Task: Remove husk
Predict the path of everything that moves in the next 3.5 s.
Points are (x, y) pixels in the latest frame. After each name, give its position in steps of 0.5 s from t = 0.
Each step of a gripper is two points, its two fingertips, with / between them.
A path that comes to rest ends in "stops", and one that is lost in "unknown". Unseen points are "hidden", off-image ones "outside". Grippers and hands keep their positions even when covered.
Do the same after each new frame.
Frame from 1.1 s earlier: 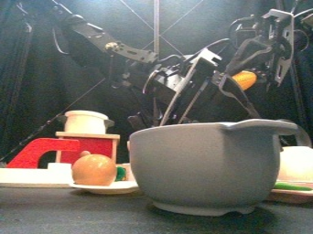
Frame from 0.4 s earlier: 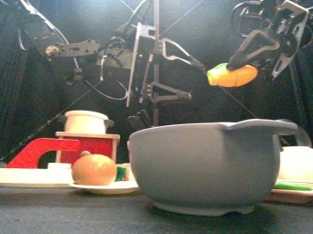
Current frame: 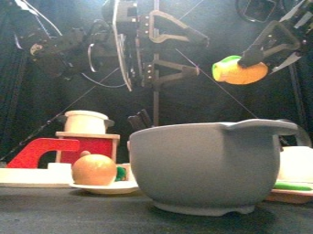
yellow toy corn cob: (240, 72) (252, 65) (248, 66) (247, 67) (246, 71) (246, 71) (252, 70) (261, 67)
green corn husk: (227, 64) (237, 55) (233, 57) (230, 60) (229, 64) (229, 65) (227, 91) (227, 125)
left gripper: (208, 42)/(199, 71) (226, 34)/(211, 64) (243, 41)/(224, 74) (251, 49)/(229, 81) (247, 55)/(230, 75) (245, 55)/(229, 74) (234, 64)/(224, 77) (221, 75)/(217, 81)
right gripper: (239, 64)/(246, 65) (258, 59)/(250, 50) (252, 59)/(246, 50) (250, 60)/(246, 50) (249, 64)/(245, 53) (249, 64)/(244, 53) (256, 61)/(245, 55) (267, 56)/(247, 56)

